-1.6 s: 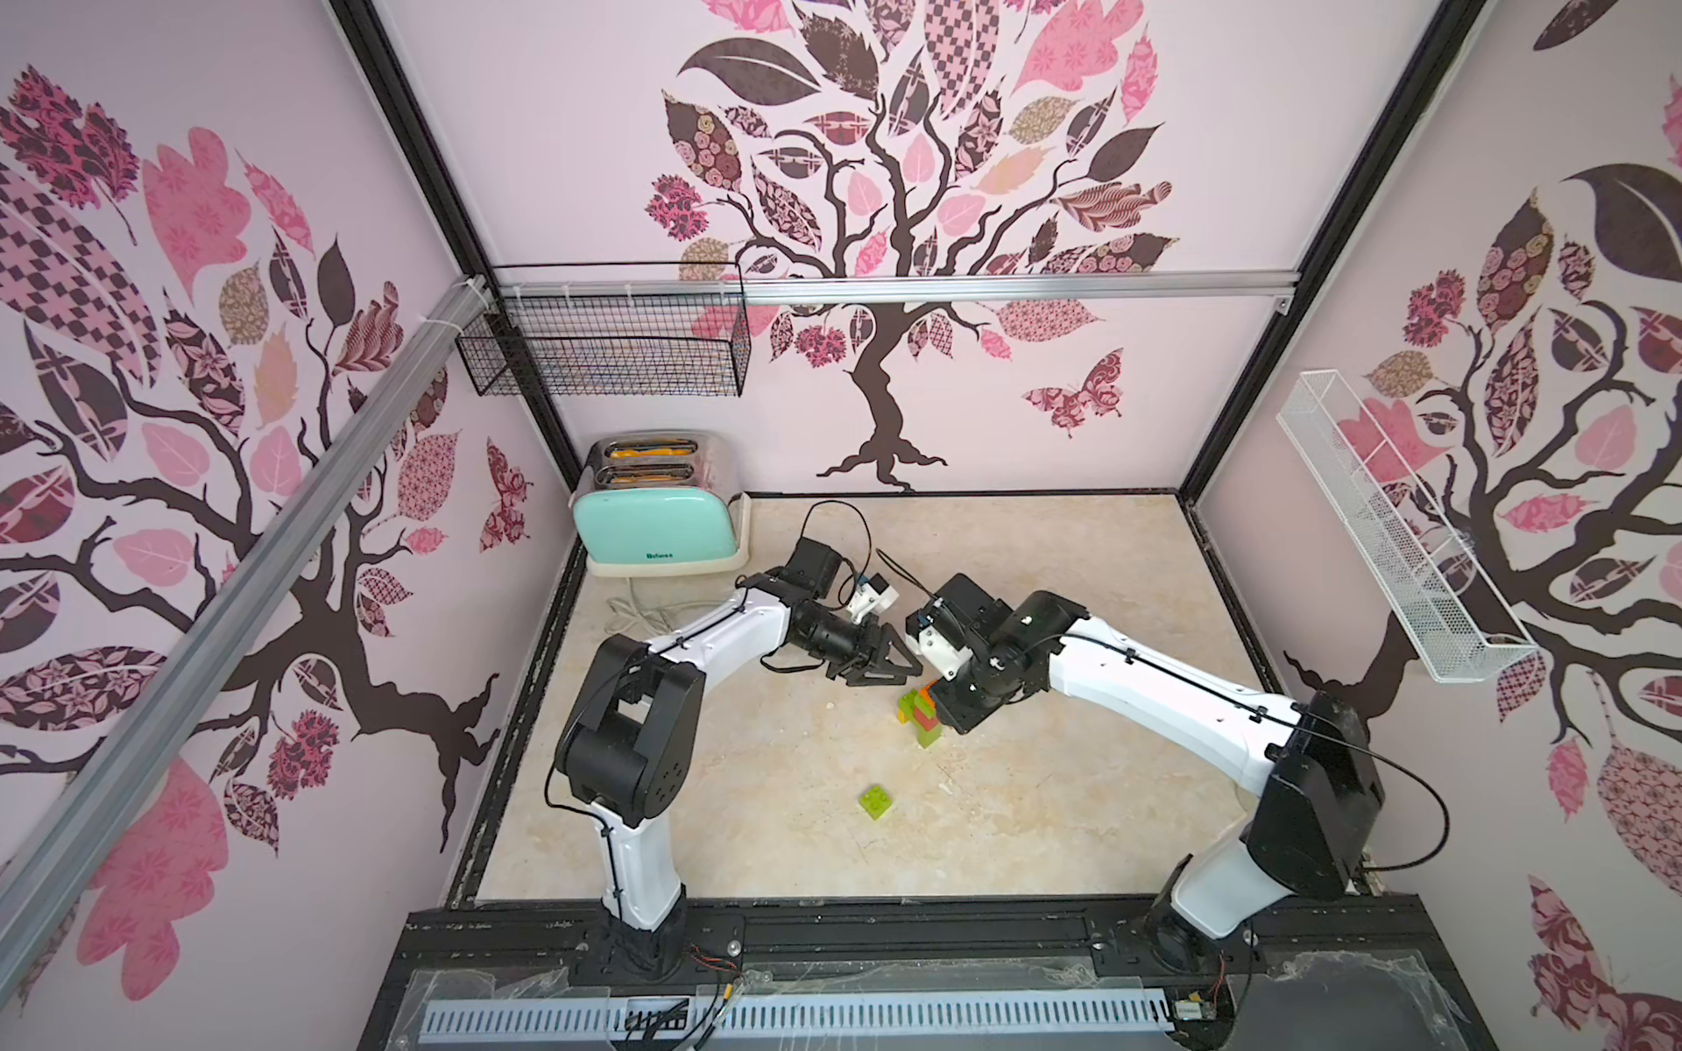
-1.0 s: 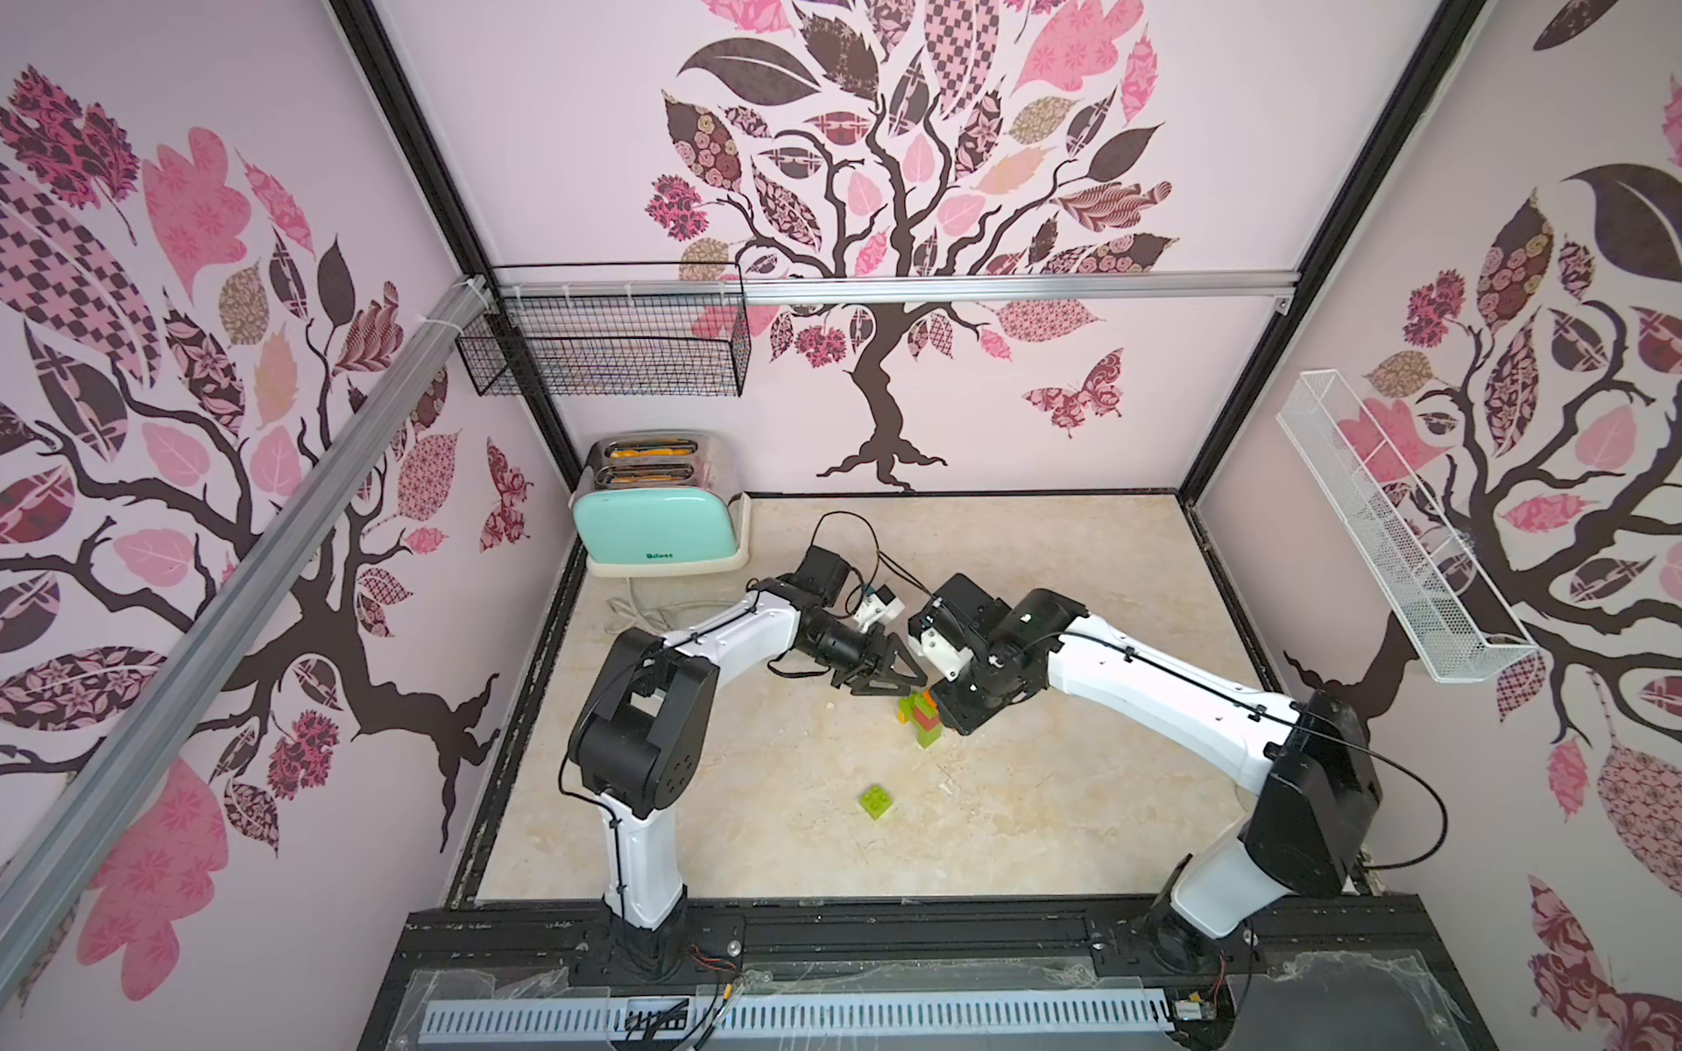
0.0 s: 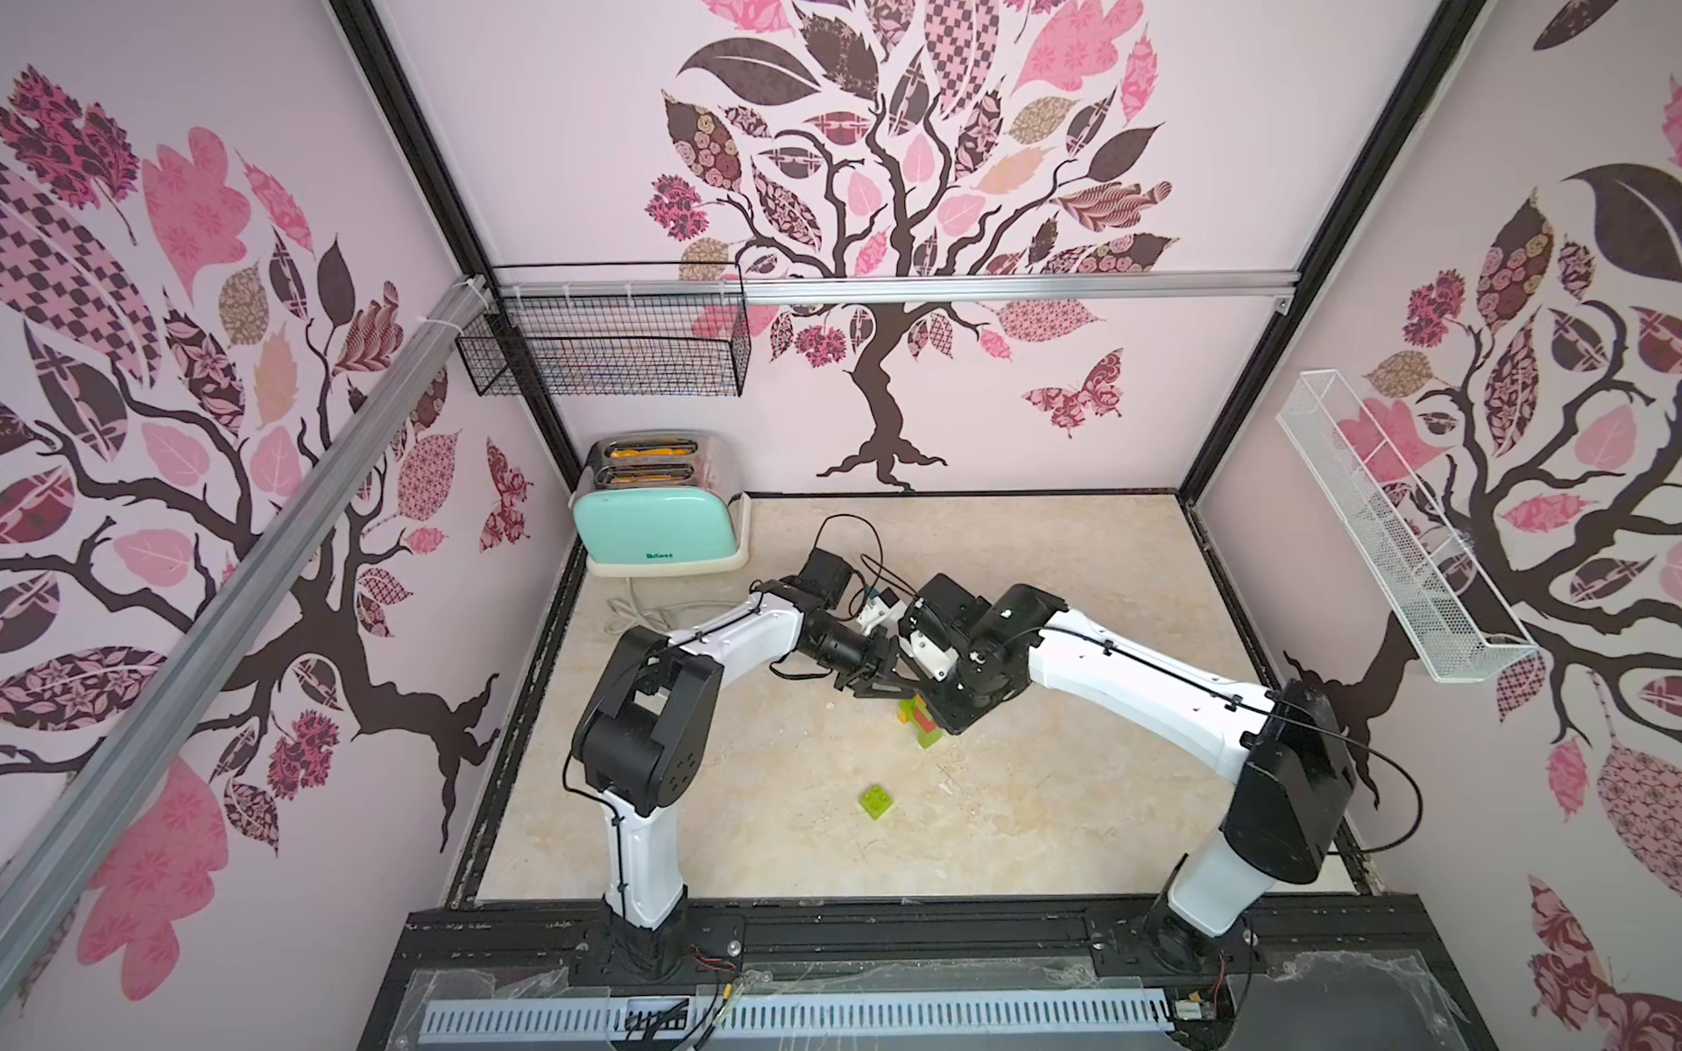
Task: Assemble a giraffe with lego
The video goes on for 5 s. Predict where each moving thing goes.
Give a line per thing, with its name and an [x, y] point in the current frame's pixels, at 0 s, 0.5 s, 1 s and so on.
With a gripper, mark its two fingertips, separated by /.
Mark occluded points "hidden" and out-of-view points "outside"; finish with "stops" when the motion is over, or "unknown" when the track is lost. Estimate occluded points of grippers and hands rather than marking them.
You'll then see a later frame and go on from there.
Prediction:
robot's left gripper: [909, 692]/[925, 683] [910, 695]/[923, 688] [911, 695]/[923, 689] [902, 694]/[922, 685] [869, 658]/[899, 649] [763, 659]/[813, 666] [723, 638]/[779, 648] stops
robot's right gripper: [938, 722]/[954, 710] [939, 724]/[955, 712] [939, 724]/[955, 713] [933, 719]/[965, 698] [911, 750]/[956, 724] [871, 787]/[912, 763] [863, 810]/[898, 786] stops

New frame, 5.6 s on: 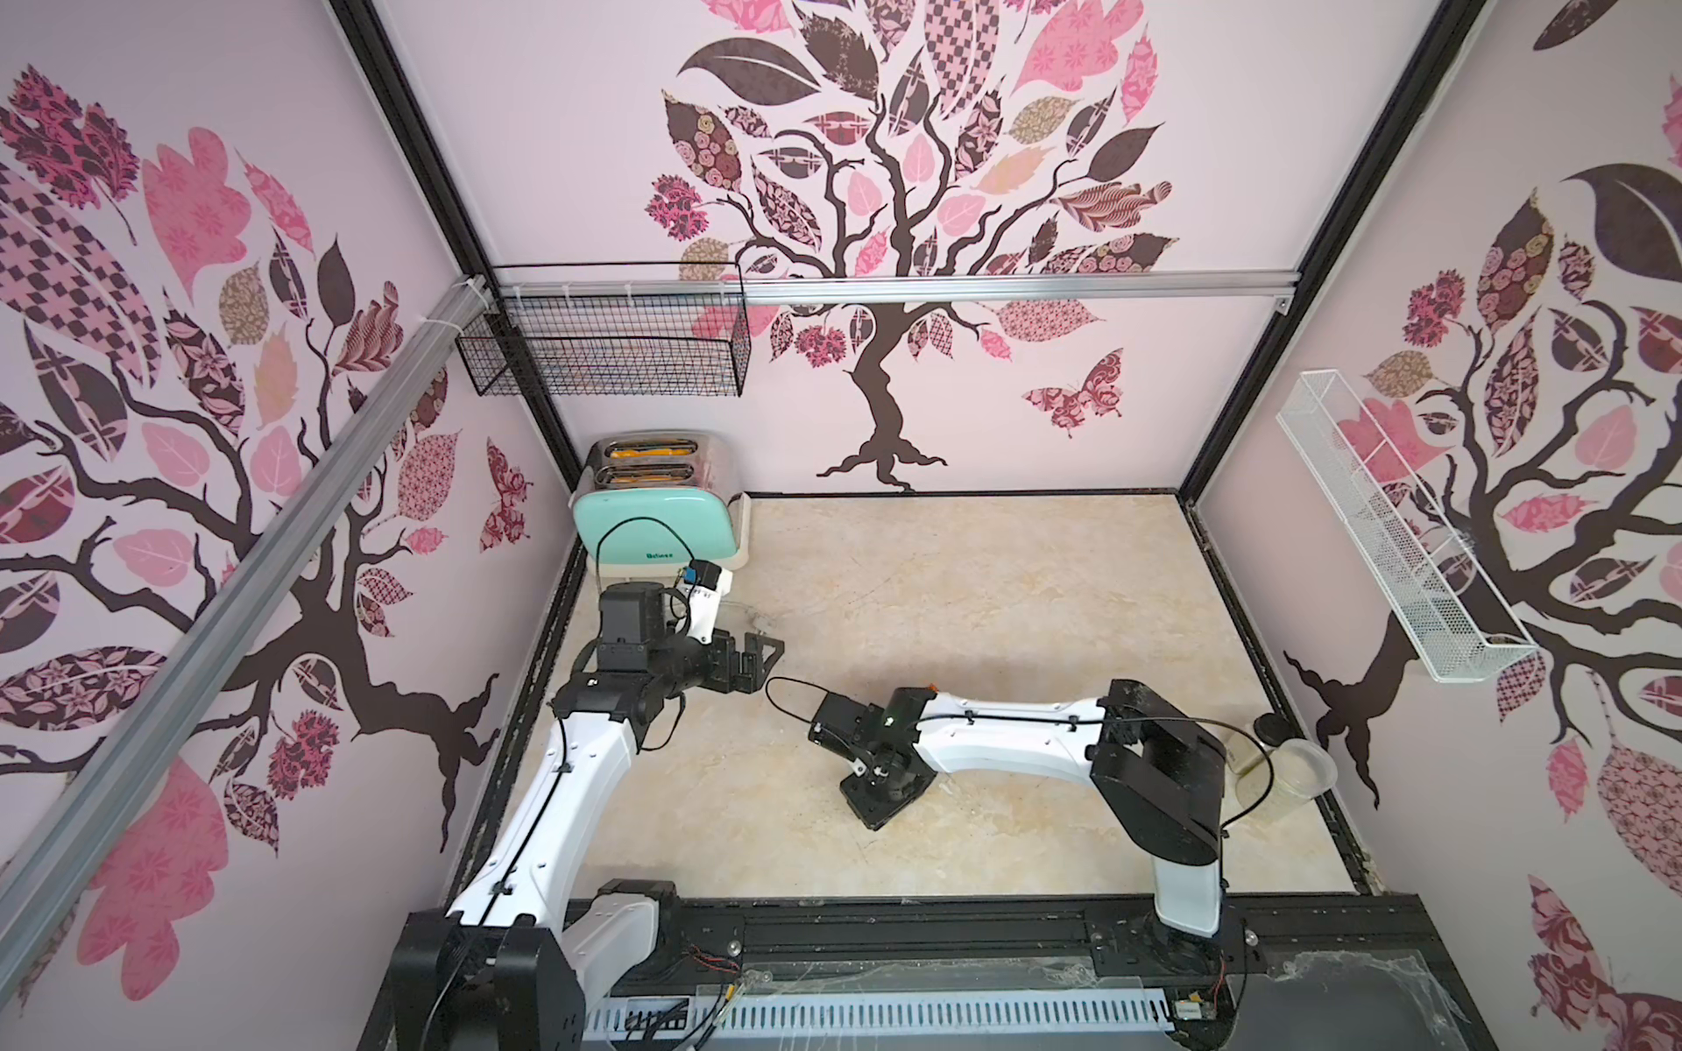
multicoloured lego giraffe assembly: [928, 712] hidden hidden [928, 712] [928, 712] [928, 712] [928, 712] [928, 712] [928, 712] [945, 702] [966, 697]
robot's left gripper: [727, 635]/[782, 646] [730, 636]/[783, 648] [757, 645]/[802, 674] [793, 667]/[829, 707] [802, 676]/[835, 718] [801, 676]/[835, 717] [801, 678]/[835, 719] [800, 678]/[834, 719] [800, 678]/[834, 719] [798, 677]/[833, 718] [708, 633]/[767, 650]
robot's right gripper: [866, 817]/[887, 800] [880, 808]/[896, 794] [907, 713]/[924, 699] [930, 686]/[946, 673] [924, 695]/[939, 682] [926, 696]/[941, 683] [926, 699]/[941, 687] [926, 699]/[941, 688] [925, 700]/[942, 688] [938, 675]/[971, 653] [1006, 637]/[1070, 623]

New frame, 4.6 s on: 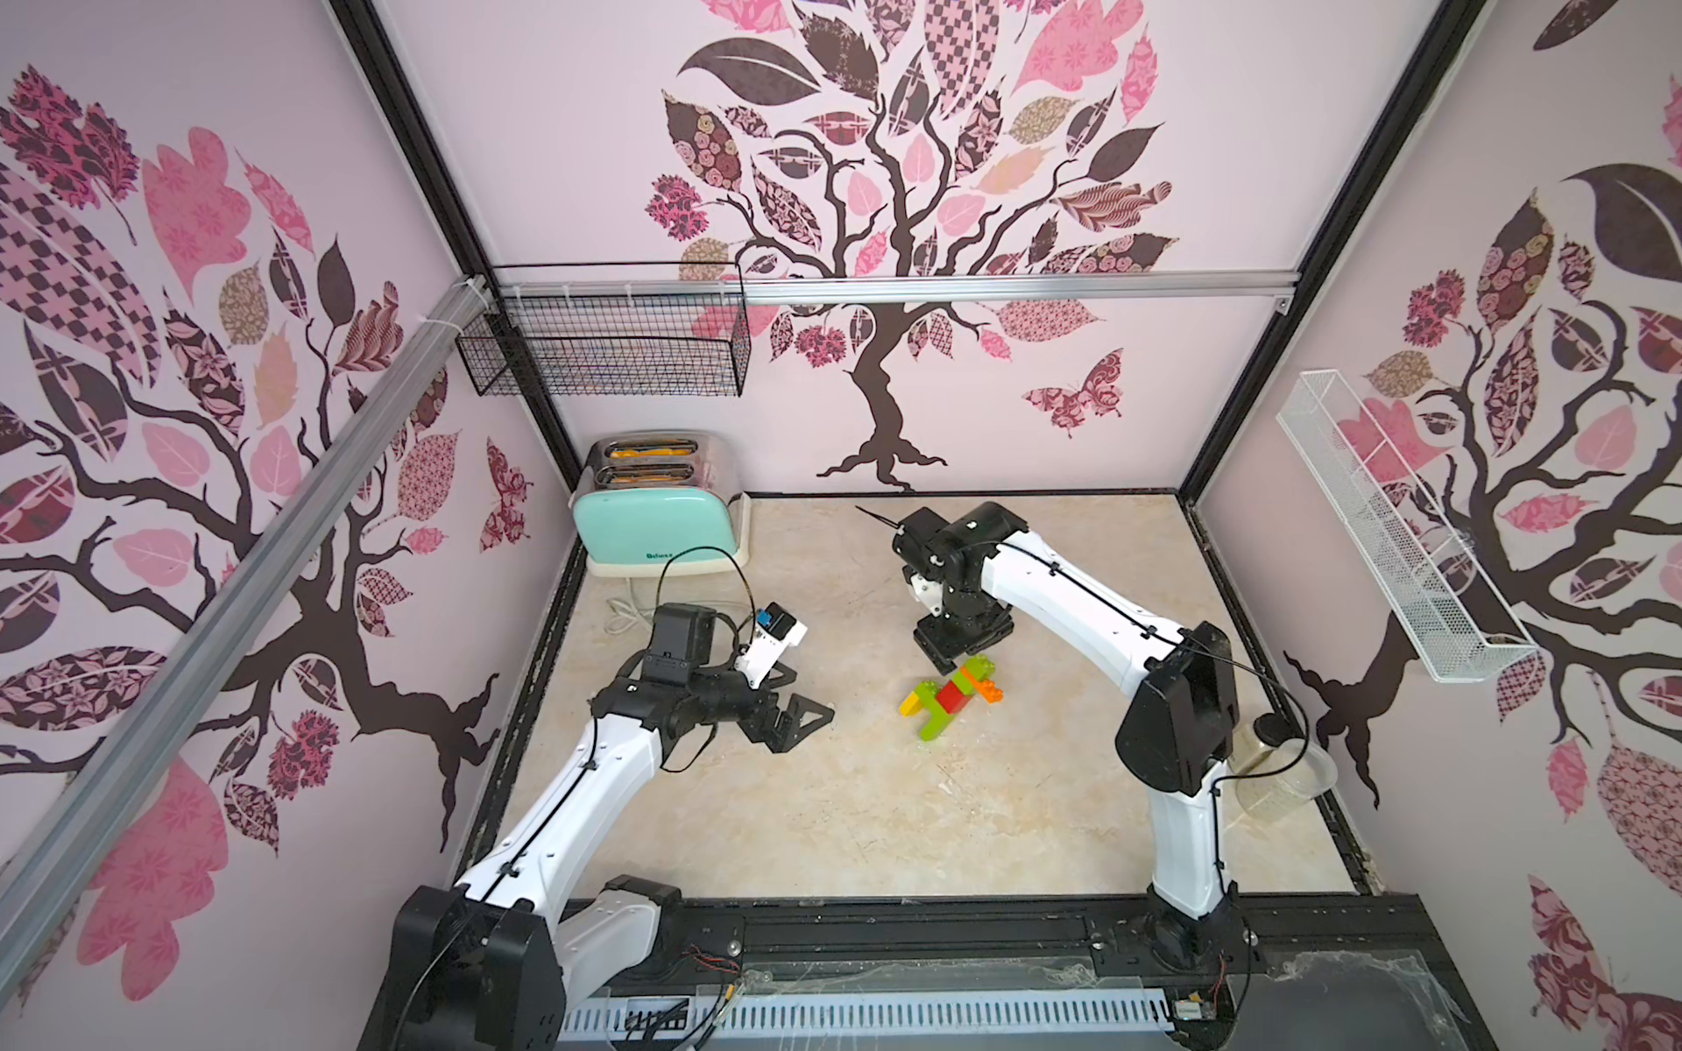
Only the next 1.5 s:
robot's left gripper: [794, 676]/[831, 715] [685, 643]/[745, 654] [671, 636]/[732, 641] [656, 627]/[718, 624]
robot's right gripper: [942, 670]/[980, 646] [1025, 643]/[1090, 630] [1048, 639]/[1111, 630] [1077, 617]/[1140, 622]

